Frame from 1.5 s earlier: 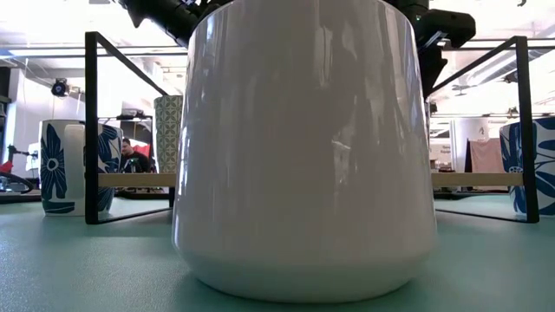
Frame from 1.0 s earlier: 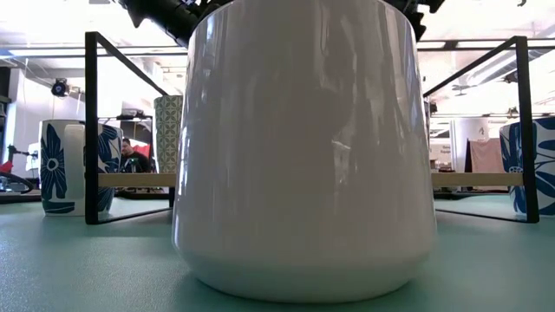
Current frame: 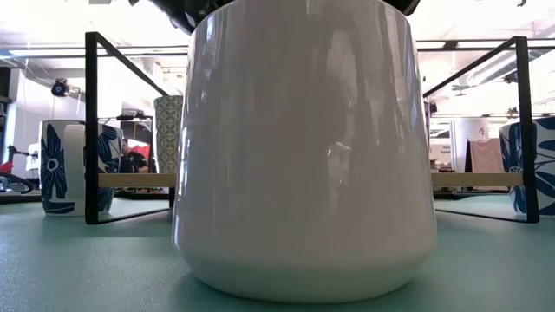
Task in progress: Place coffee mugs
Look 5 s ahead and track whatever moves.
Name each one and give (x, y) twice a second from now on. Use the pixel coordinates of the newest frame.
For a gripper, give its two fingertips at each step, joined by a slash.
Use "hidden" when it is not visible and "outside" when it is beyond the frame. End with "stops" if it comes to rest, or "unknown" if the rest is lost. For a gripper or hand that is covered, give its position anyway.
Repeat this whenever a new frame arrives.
glossy white mug: (304, 144) (304, 144) (304, 144) (305, 142) (336, 120) (365, 69) (361, 77) (354, 107) (349, 120) (349, 127) (349, 127)
robot's left gripper: (251, 62)/(251, 59) (229, 53)/(229, 49) (228, 50)/(228, 46) (229, 50)/(229, 46) (228, 50)/(228, 47) (228, 50)/(228, 47) (228, 51)/(228, 47) (227, 52)/(226, 48) (223, 55)/(223, 51) stops
robot's right gripper: (356, 66)/(352, 76) (345, 76)/(345, 91) (326, 61)/(335, 98) (331, 120)/(339, 144) (333, 129)/(336, 138) (351, 107)/(351, 107) (347, 79)/(347, 79) (345, 107)/(345, 107) (350, 118)/(351, 118) (350, 118)/(352, 119) (347, 118)/(346, 117)

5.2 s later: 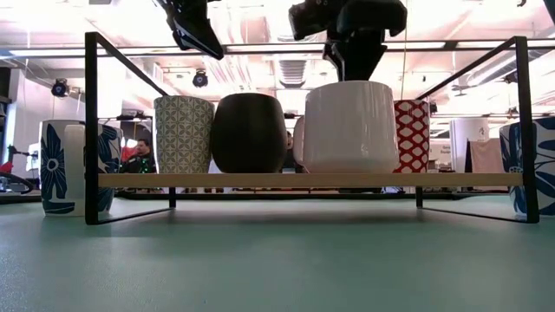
glossy white mug: (349, 127) (349, 127) (348, 127) (348, 127) (343, 132) (338, 137) (333, 142) stops
robot's left gripper: (221, 56)/(221, 52) (221, 56)/(221, 52) (221, 56)/(221, 53) (221, 56)/(220, 53) (221, 57)/(220, 53) (221, 57)/(220, 53) (218, 58)/(218, 55) (212, 62)/(212, 59) (126, 93)/(128, 91) (69, 128)/(71, 127) (83, 158)/(84, 157)
robot's right gripper: (346, 118)/(343, 117) (325, 118)/(322, 118) (322, 132)/(320, 132) (328, 141)/(328, 141) (324, 148)/(323, 148) (323, 151)/(323, 151) (324, 150)/(324, 150) (338, 109)/(338, 111) (345, 86)/(345, 88) (357, 84)/(356, 87) (374, 74)/(372, 77)

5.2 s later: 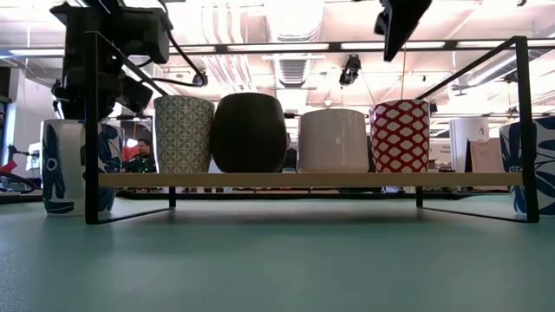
white mug with blue flowers: (82, 167) (89, 136) (116, 64) (143, 23) (148, 32) (154, 40) (157, 53) (150, 81) (147, 106) (151, 111) (153, 114)
robot's left gripper: (84, 161)/(84, 161) (92, 134)/(92, 134) (120, 63)/(120, 63) (147, 31)/(147, 31) (170, 22)/(170, 21) (180, 37)/(180, 37) (182, 61)/(181, 61) (181, 85)/(180, 84) (179, 105)/(178, 105) (184, 109)/(180, 108) (190, 81)/(183, 78)
robot's right gripper: (385, 63)/(383, 67) (403, 40)/(401, 46) (434, 54)/(431, 60) (435, 38)/(432, 45) stops

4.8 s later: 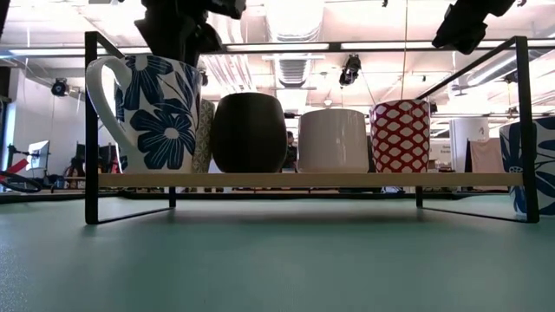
navy mug with beige base and ring handle: hidden hidden hidden hidden hidden hidden hidden hidden (22, 13) (67, 7) (152, 2)
robot's left gripper: (188, 92)/(182, 89) (197, 60)/(190, 54) (220, 41)/(212, 34) (229, 23)/(220, 10) outside outside outside outside outside (82, 10)/(82, 8) (171, 7)/(171, 6)

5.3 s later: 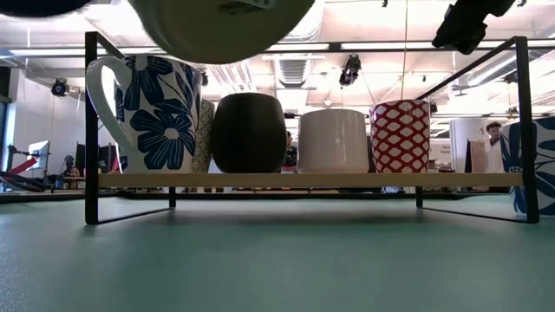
navy mug with beige base and ring handle: (204, 0) (258, 14) (274, 51) (269, 79) (260, 104) (253, 123) stops
robot's left gripper: (217, 12)/(218, 11) (269, 43)/(270, 42) (275, 88)/(275, 88) (260, 109)/(261, 108) (254, 116)/(255, 116) (249, 119)/(251, 118) (264, 86)/(266, 85) (284, 53)/(288, 46) (289, 55)/(294, 41) (279, 98)/(283, 91) (283, 98)/(284, 97)

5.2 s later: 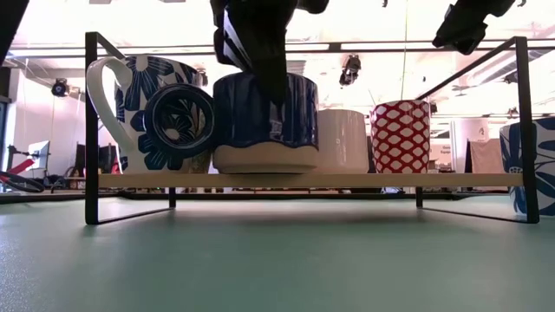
navy mug with beige base and ring handle: (252, 123) (242, 125) (238, 125) (239, 123) (241, 121) (241, 122) (239, 123) stops
robot's left gripper: (283, 99)/(284, 98) (270, 105)/(271, 104) (270, 102)/(271, 101) (269, 88)/(273, 83) (280, 69)/(283, 62) (309, 30)/(311, 21) (291, 75)/(292, 70) (274, 86)/(274, 83) (295, 50)/(298, 44) outside outside
robot's right gripper: (435, 39)/(432, 45) (435, 38)/(432, 46) (435, 39)/(432, 45) (435, 39)/(432, 45) (435, 38)/(432, 46) (435, 39)/(432, 45) (435, 39)/(432, 45) (435, 39)/(432, 45) (435, 39)/(432, 45) (435, 39)/(432, 45) (422, 35)/(418, 39)

